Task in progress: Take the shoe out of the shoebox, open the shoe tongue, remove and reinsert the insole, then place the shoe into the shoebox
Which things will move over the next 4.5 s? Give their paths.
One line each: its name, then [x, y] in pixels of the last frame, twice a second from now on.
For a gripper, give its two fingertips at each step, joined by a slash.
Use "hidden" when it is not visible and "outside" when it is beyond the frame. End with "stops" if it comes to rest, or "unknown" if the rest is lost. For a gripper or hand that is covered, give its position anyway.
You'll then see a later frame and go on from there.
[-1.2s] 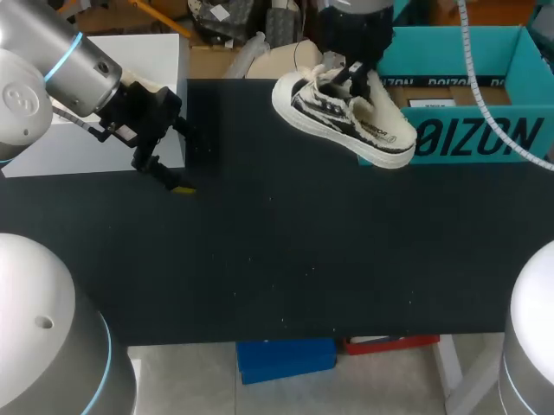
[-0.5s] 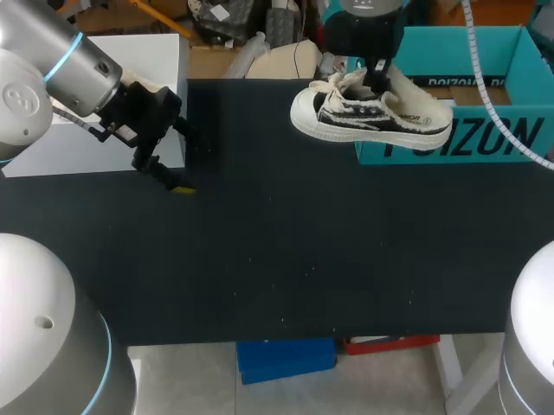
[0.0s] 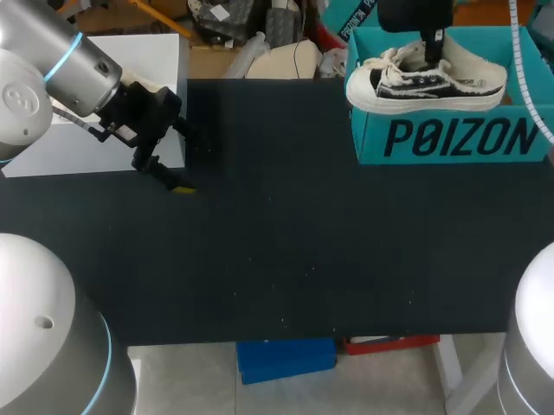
black and white canvas sneaker: [426, 80] [443, 73] [454, 71] [456, 79] [451, 95] [444, 113] [441, 123] stops
robot's right gripper: [432, 67]/[432, 67] [458, 56]/[458, 56] [461, 59]/[461, 59] [462, 67]/[462, 67] [459, 88]/[459, 88] [446, 108]/[446, 108] [447, 115]/[448, 106] [457, 90]/[460, 75] [455, 73]/[461, 55] [410, 67]/[424, 47]

